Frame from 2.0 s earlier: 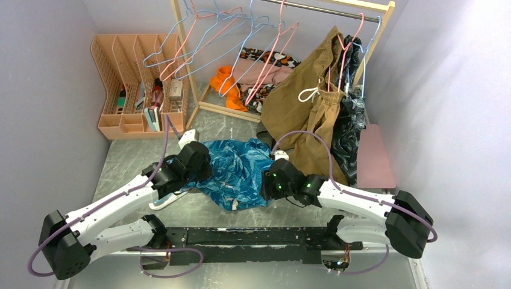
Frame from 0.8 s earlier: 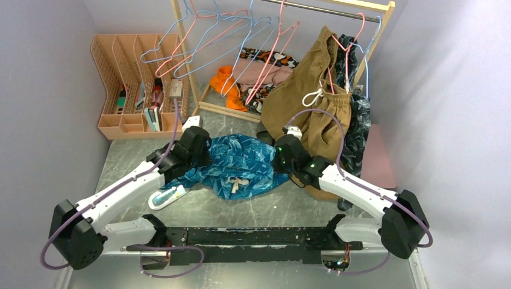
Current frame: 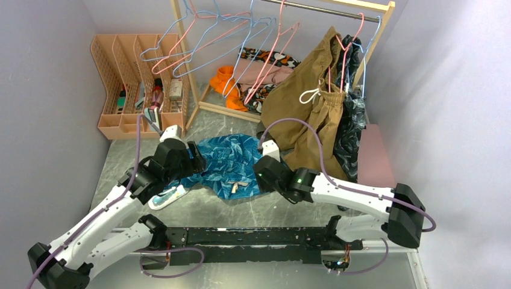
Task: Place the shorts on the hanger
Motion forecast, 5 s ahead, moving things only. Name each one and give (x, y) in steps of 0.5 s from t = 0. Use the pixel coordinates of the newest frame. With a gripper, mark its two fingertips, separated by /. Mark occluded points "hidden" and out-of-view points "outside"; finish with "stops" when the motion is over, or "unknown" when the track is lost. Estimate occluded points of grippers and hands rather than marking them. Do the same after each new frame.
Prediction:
robot's left gripper: (188, 166)/(206, 161) (192, 177)/(209, 171) (198, 175)/(207, 172) (202, 162)/(202, 162) (204, 154)/(205, 154) (187, 163)/(202, 160) (188, 167)/(203, 164) (189, 178)/(205, 173) (189, 176)/(204, 172) (194, 163)/(207, 161) (202, 160)/(208, 160)
robot's right gripper: (260, 181)/(272, 176) (263, 179)/(277, 178) (261, 179)/(276, 178) (259, 180)/(273, 177) (259, 185)/(275, 181) (261, 182)/(264, 181) (258, 166)/(258, 166) (260, 162)/(260, 163) (260, 163)/(260, 163) (262, 164)/(262, 164) (264, 166)/(264, 166)

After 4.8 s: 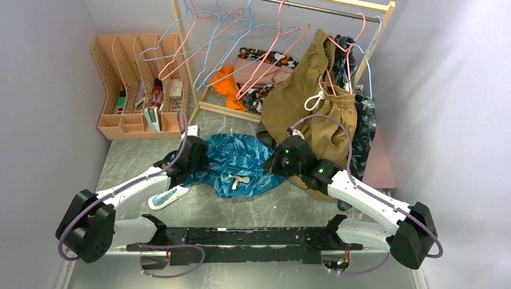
robot's left gripper: (199, 161)/(208, 160) (200, 155)/(213, 154) (203, 156)/(213, 156) (205, 154)/(205, 154) (190, 155)/(191, 155) (198, 170)/(198, 170) (196, 166)/(197, 166) (195, 165)/(196, 165) (196, 164)/(197, 164) (196, 162)/(201, 162) (190, 161)/(202, 160)
robot's right gripper: (263, 166)/(263, 166) (266, 168)/(266, 168) (269, 168)/(269, 168) (271, 170)/(271, 170) (252, 162)/(252, 162) (259, 166)/(270, 167) (249, 180)/(261, 174) (252, 182)/(264, 174) (259, 172)/(260, 171) (270, 159)/(270, 159) (268, 161)/(268, 161)

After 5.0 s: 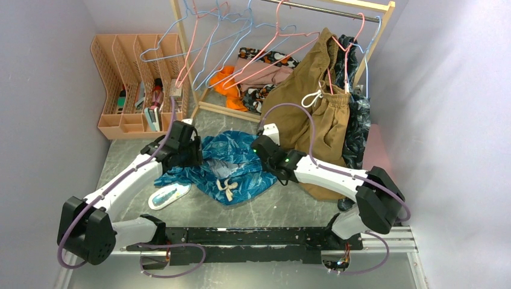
blue patterned shorts: (225, 168) (225, 169) (225, 169) (225, 169) (225, 169) (225, 169) (225, 169) (222, 164) (207, 140) (197, 135) (210, 159)
robot's left gripper: (189, 162)/(202, 161) (188, 169)/(200, 168) (197, 169)/(198, 169) (197, 164)/(197, 164) (196, 163)/(197, 163) (196, 164)/(197, 164) (196, 164)/(197, 164) (192, 160)/(192, 160) (155, 120)/(155, 120) (135, 101)/(136, 101) (187, 157)/(188, 157)
robot's right gripper: (268, 161)/(268, 161) (272, 159)/(272, 159) (271, 159)/(271, 159) (256, 178)/(269, 171) (262, 179)/(275, 172) (258, 177)/(271, 169) (260, 173)/(266, 170) (260, 160)/(260, 160) (261, 115)/(261, 114) (270, 96)/(271, 96) (266, 155)/(266, 155)

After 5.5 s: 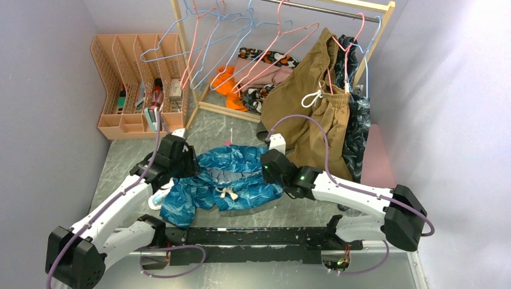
robot's left gripper: (190, 169)/(199, 168) (181, 152)/(203, 150) (172, 155)/(194, 152) stops
robot's right gripper: (263, 170)/(270, 169) (250, 135)/(266, 130) (245, 83)/(261, 86) (242, 68)/(255, 73) (251, 68)/(255, 69) (267, 70)/(271, 71) (265, 71)/(283, 75) (272, 66)/(280, 67) (281, 63)/(281, 63) stops

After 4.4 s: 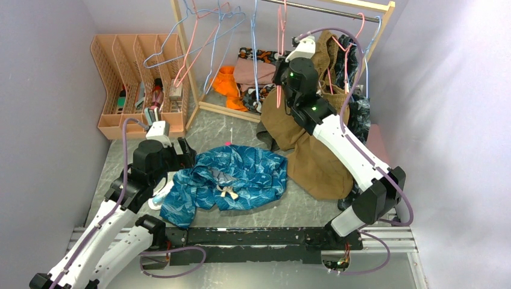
pink wire hanger: (281, 51) (283, 50) (283, 50) (287, 53) (295, 65) (277, 108) (255, 144) (235, 161) (234, 165) (233, 170) (233, 176)
robot's left gripper: (172, 153)/(194, 151) (172, 153)/(194, 152) (172, 153)/(195, 152) (172, 153)/(194, 151) (159, 152)/(182, 147) (119, 123)/(146, 116) (156, 123)/(177, 155) (205, 140)/(209, 171) (213, 159)/(213, 174) (215, 163)/(216, 173) (215, 161)/(216, 171)
robot's right gripper: (278, 62)/(279, 62) (281, 62)/(281, 62) (280, 58)/(281, 58) (282, 61)/(282, 61) (297, 81)/(297, 80) (306, 116)/(306, 116) (271, 158)/(271, 157) (254, 173)/(254, 173) (248, 172)/(248, 172) stops

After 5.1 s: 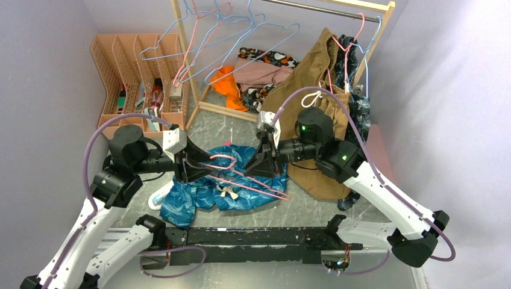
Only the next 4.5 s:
pink wire hanger: (232, 177) (234, 174) (235, 170) (240, 171) (259, 168) (271, 173) (271, 175) (267, 179) (261, 183) (256, 186)
robot's left gripper: (216, 160)/(217, 170) (218, 158)/(219, 167) (218, 158)/(219, 168) (213, 150)/(218, 169) (190, 146)/(206, 165) (181, 176)/(199, 170) (184, 184)/(200, 173) (192, 179)/(196, 176) (199, 175)/(199, 175) (191, 178)/(205, 172)
robot's right gripper: (243, 174)/(243, 168) (227, 178)/(227, 170) (225, 163)/(227, 157) (227, 160)/(227, 160) (256, 155)/(257, 155) (267, 158)/(267, 158) (265, 161)/(266, 160) (261, 165)/(261, 164) (249, 171)/(249, 171) (245, 175)/(245, 175)

